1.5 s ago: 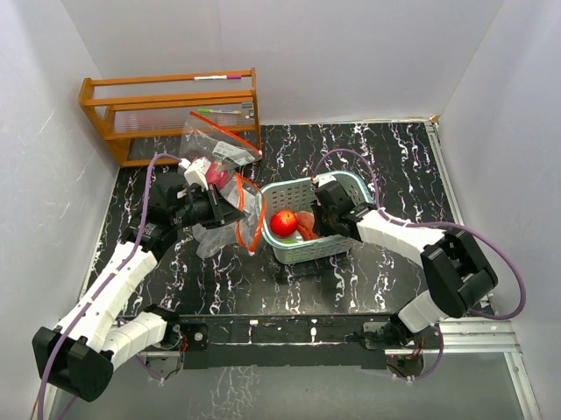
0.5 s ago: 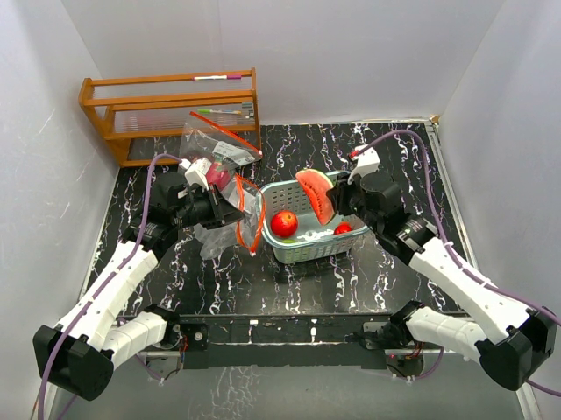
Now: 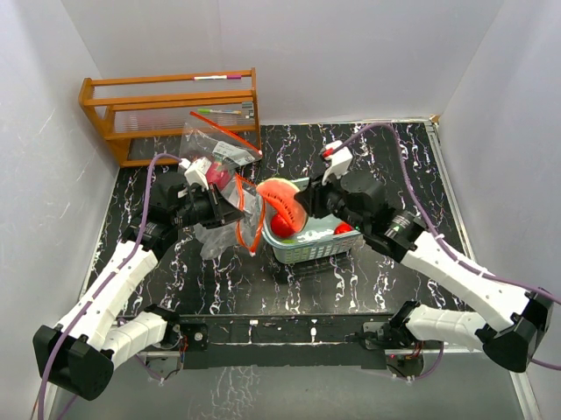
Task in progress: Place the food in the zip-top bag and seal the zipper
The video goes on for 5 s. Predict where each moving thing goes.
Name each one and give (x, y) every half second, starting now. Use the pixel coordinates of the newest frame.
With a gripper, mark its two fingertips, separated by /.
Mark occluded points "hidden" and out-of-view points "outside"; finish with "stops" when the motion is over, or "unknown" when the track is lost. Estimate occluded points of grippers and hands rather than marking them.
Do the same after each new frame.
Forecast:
watermelon slice: (283, 203) (270, 209) (257, 215) (250, 218) (251, 217) (253, 216) (254, 215) (256, 214) (257, 212) stops
robot's left gripper: (243, 214)/(244, 214) (243, 213)/(244, 213) (248, 215)/(249, 215) (247, 217)/(248, 217) (246, 218)/(247, 218) (247, 211)/(248, 211) (250, 214)/(251, 214) (252, 200)/(252, 199) (255, 187)/(255, 186) stops
robot's right gripper: (297, 194)/(302, 191) (275, 209)/(280, 206) (254, 202)/(258, 200) (249, 201)/(266, 192) (274, 213)/(282, 209) (257, 224)/(264, 220) (248, 215)/(254, 211) (247, 218)/(253, 214) (254, 218)/(262, 213) (270, 210)/(294, 200) (281, 203)/(286, 202)

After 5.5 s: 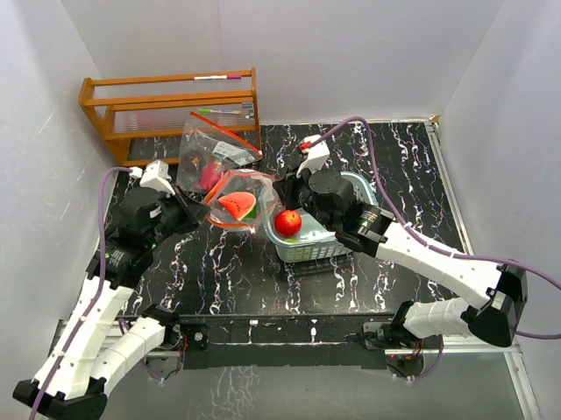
clear zip-top bag with orange zipper: (240, 200) (191, 220) (220, 213) (219, 219) (220, 219) (221, 217) (222, 218) (225, 222) (227, 225) stops
watermelon slice: (238, 206) (184, 233) (223, 214) (223, 228) (223, 228) (226, 228) (227, 229) (228, 232) (227, 236) stops
round red apple: (288, 222) (288, 223) (288, 223) (292, 222) (297, 223) (298, 197) (263, 202) (239, 205) (230, 213) (224, 222) (225, 223)
robot's left gripper: (207, 206)/(208, 206) (190, 207)/(191, 206) (199, 206)/(200, 206) (206, 213)/(207, 212) (209, 212)/(210, 212) (214, 210)/(215, 210) (220, 210)/(220, 210) stops
robot's right gripper: (275, 182)/(277, 181) (277, 193)/(301, 187) (292, 213)/(321, 211) (282, 221)/(310, 219) (289, 220)/(309, 219) (293, 194)/(317, 191) (243, 217)/(261, 204) (228, 211)/(247, 201) (227, 204)/(254, 194) (270, 192)/(302, 186) (291, 235)/(319, 227)

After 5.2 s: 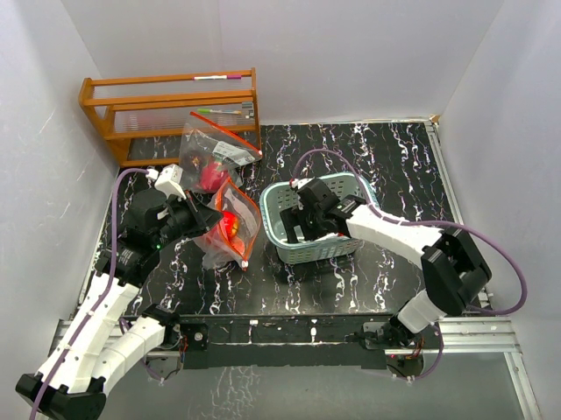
green star fruit: hidden hidden hidden (281, 201) (240, 224) (239, 239) (239, 240) (238, 240) stops
small red fruit: (343, 231) hidden hidden (338, 223) hidden hidden hidden hidden (321, 227) (298, 229) (275, 232)
robot's right gripper: (289, 243)/(315, 233) (289, 249)/(303, 242) (295, 228)/(306, 223) (276, 187)/(286, 181) (230, 213)/(240, 206) (229, 213)/(252, 199) (302, 197)/(333, 196) (313, 220)/(344, 217) (322, 225)/(342, 223) (305, 209)/(324, 205) (243, 226)/(256, 215)

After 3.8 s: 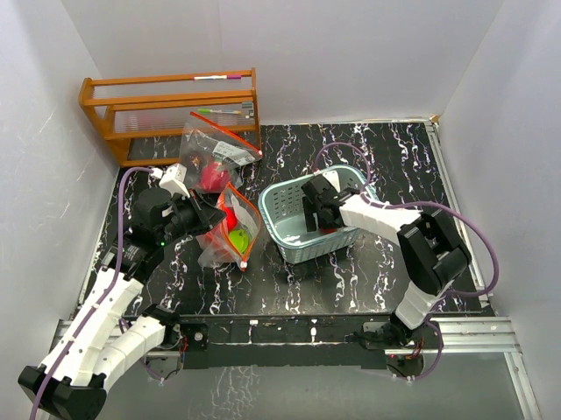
clear zip-top bag with orange zipper: (228, 228) (228, 229) (228, 230) (229, 231) (229, 232) (232, 226) (236, 220) (240, 214) (243, 208) (247, 202) (248, 199)
round red apple: (224, 219) (225, 219) (225, 220) (225, 221) (225, 221) (230, 219) (235, 216) (240, 213) (244, 210) (249, 207) (250, 205)
small red fruit: (329, 226) (306, 228) (283, 231) (260, 234) (239, 236) (242, 230) (244, 224) (247, 218) (250, 212) (252, 206) (252, 199)
robot's left gripper: (224, 212)/(225, 212) (224, 213)/(225, 212) (226, 213)/(227, 212) (226, 213)/(227, 213) (224, 212)/(224, 212) (223, 205)/(224, 205) (227, 232)/(235, 231) (218, 234)/(239, 240) (226, 226)/(247, 231) (240, 210)/(265, 218) (250, 235)/(283, 243)
robot's right gripper: (317, 226)/(347, 222) (318, 219)/(337, 217) (259, 216)/(273, 205) (228, 232)/(250, 217) (234, 218)/(259, 202) (237, 220)/(261, 207) (262, 205)/(264, 204) (271, 188)/(273, 188) (263, 178)/(265, 179) (261, 172)/(263, 172) (259, 169)/(261, 169)

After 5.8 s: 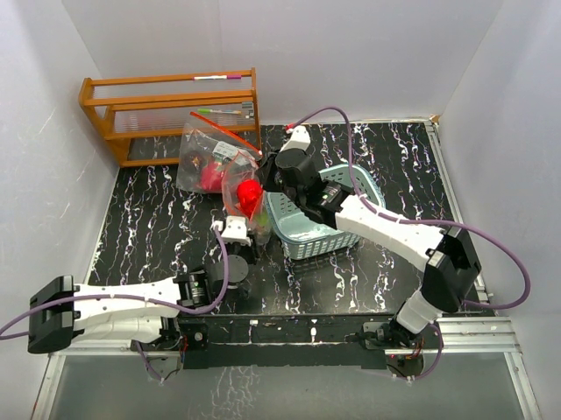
clear zip-top bag with orange zipper: (245, 198) (239, 211) (233, 225) (227, 238) (221, 251) (215, 265) (215, 265) (216, 265) (216, 267) (217, 267) (220, 259)
watermelon slice: (250, 222) (241, 236) (232, 249) (224, 263) (215, 276) (206, 290) (205, 291) (204, 291) (205, 292) (207, 293) (203, 285)
round red apple: (248, 202) (241, 213) (234, 224) (227, 234) (220, 245) (213, 256) (213, 256) (212, 256) (212, 257) (213, 260) (221, 256)
green star fruit: (260, 225) (252, 236) (244, 247) (236, 258) (228, 269) (220, 280) (219, 280) (217, 281) (219, 282) (221, 282) (219, 276)
small red fruit: (249, 191) (245, 205) (242, 220) (238, 235) (234, 249) (231, 264) (230, 264) (230, 264) (229, 267) (228, 269) (232, 258)
robot's left gripper: (245, 227)/(254, 227) (216, 221)/(217, 221) (205, 220)/(206, 220) (215, 238)/(216, 238) (202, 242)/(203, 243) (198, 243)/(199, 244) (197, 244)/(198, 244) (197, 244)/(198, 244) (194, 242)/(194, 243) (159, 233)/(159, 234) (207, 230)/(227, 246)
robot's right gripper: (258, 170)/(260, 171) (271, 187)/(274, 187) (270, 215)/(285, 198) (246, 233)/(248, 203) (228, 239)/(221, 212) (206, 248)/(197, 227) (202, 248)/(196, 233) (197, 246)/(192, 235) (194, 239)/(192, 234) (208, 237)/(207, 233) (205, 231)/(204, 227)

